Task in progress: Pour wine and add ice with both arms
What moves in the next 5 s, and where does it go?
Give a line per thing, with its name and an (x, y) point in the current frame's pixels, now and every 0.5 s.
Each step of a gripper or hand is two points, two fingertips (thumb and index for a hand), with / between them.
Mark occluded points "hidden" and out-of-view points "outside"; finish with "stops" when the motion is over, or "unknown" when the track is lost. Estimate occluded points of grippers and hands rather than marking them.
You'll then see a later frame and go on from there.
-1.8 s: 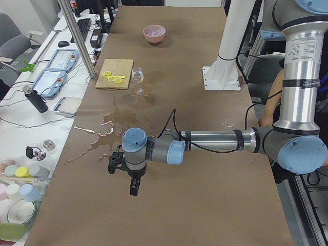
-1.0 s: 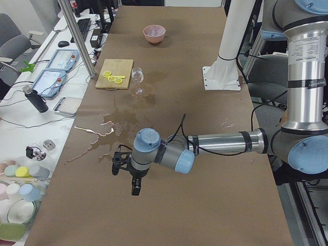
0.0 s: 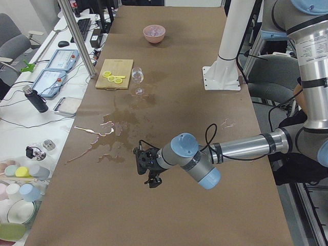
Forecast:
robot's left gripper: (146, 183)/(143, 163) (146, 175)/(145, 155) (144, 165)/(144, 147) (144, 162)/(144, 145) (143, 160)/(143, 143) (140, 156)/(140, 140) (137, 153)/(137, 138) stops
robot's right gripper: (150, 5)/(151, 1) (150, 19)/(151, 14) (152, 26)/(152, 21) (152, 33)/(152, 29) (152, 35)/(153, 33) (154, 36)/(154, 34) (154, 36)/(154, 34) (154, 36)/(154, 35) (153, 36)/(153, 34) stops

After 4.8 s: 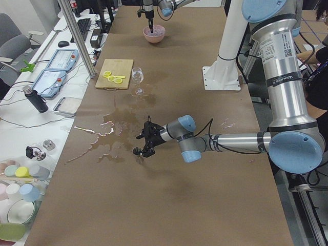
clear ice cube: (152, 32) (151, 31) (150, 30) (148, 28) (146, 26) (145, 26) (143, 25) (141, 25) (140, 26) stops
hand on the left: outside outside outside outside (293, 51)/(288, 47) (290, 54)/(286, 50) (288, 53)/(284, 49) (287, 51)/(282, 48) (286, 50)/(281, 47) stops
hand on the right: outside outside outside outside (297, 53)/(291, 46) (293, 55)/(287, 47) (291, 53)/(285, 46) (289, 52)/(283, 45) stops
robot's left gripper: (137, 154)/(137, 139) (138, 155)/(137, 141) (139, 158)/(139, 143) (139, 157)/(139, 142) (139, 159)/(139, 144) (139, 159)/(139, 145) (138, 161)/(138, 147) (136, 160)/(136, 147) stops
robot's right gripper: (152, 34)/(153, 33) (152, 33)/(152, 32) (150, 32)/(151, 30) (149, 29)/(149, 27) (147, 27)/(147, 26) (145, 27)/(145, 26) (143, 26)/(143, 25) (141, 26)/(142, 24) (140, 28)/(141, 26) stops

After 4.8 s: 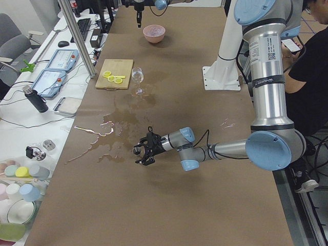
steel jigger: (137, 155) (137, 155) (137, 155) (137, 155) (137, 155) (137, 154) (136, 154) (135, 152) (134, 147) (133, 143) (133, 130)
clear ice cube: (139, 27) (140, 29) (140, 31) (140, 34) (140, 36) (139, 38) (138, 39) (137, 41) stops
hand on the left: (285, 50)/(280, 46) (285, 50)/(280, 46) (283, 50)/(279, 48) (282, 51)/(277, 51) (280, 51)/(276, 54) stops
robot's left gripper: (136, 162)/(135, 149) (136, 162)/(135, 149) (136, 164)/(135, 151) (135, 161)/(134, 149) (135, 162)/(134, 151) (134, 161)/(133, 151) (133, 159)/(133, 153) (133, 157)/(133, 154) (132, 153)/(132, 150) (130, 148)/(131, 145) (128, 143)/(128, 140)
robot's right gripper: (140, 29)/(140, 27) (140, 30)/(141, 28) (141, 33)/(141, 32) (141, 35)/(141, 34) (140, 38)/(141, 36) (139, 40)/(140, 38) (139, 41)/(140, 40) (137, 42)/(138, 41) (137, 42)/(138, 41) (137, 43)/(138, 42) (136, 45)/(136, 44)

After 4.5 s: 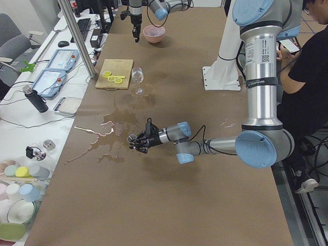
steel jigger: (133, 143) (134, 128) (134, 114) (138, 99) (141, 87) (140, 80) (140, 77) (140, 78) (139, 76) stops
robot's left gripper: (130, 148)/(130, 145) (127, 142)/(127, 139) (130, 120)/(131, 117) (133, 102)/(133, 100) (135, 88)/(135, 87) (134, 80)/(135, 79) stops

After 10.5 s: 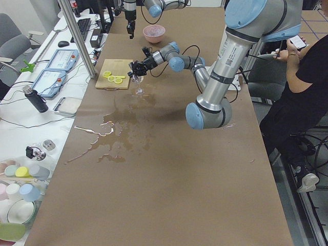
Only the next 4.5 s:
steel jigger: (134, 71) (134, 71) (133, 70) (132, 68) (131, 66) (127, 70) (122, 76) (120, 96) (119, 116) (117, 136)
clear ice cube: (131, 38) (131, 38) (130, 37) (130, 37) (130, 36) (131, 37) (132, 38) (133, 46) (135, 54) (136, 62)
hand on the right: (288, 40)/(291, 38) (287, 41)/(290, 39) (290, 47)/(292, 44) (293, 53)/(295, 49) (296, 59)/(298, 55) (297, 60)/(299, 56) (298, 60)/(300, 56) (296, 61)/(299, 57) (295, 62)/(297, 58) (293, 63)/(296, 59)
robot's left gripper: (128, 76)/(129, 77) (128, 76)/(129, 78) (127, 74)/(129, 75) (127, 73)/(128, 74) (126, 70)/(127, 72) (122, 70)/(124, 71) (116, 80)/(117, 81) (110, 103)/(112, 103) (109, 127)/(111, 125) (112, 144)/(114, 141)
robot's right gripper: (132, 40)/(132, 39) (131, 40)/(132, 38) (131, 39)/(132, 38) (130, 38)/(131, 37) (130, 38)/(131, 36) (130, 38)/(131, 37) (132, 40)/(133, 39) (135, 46)/(136, 45) (134, 57)/(135, 55) (136, 64)/(137, 63)

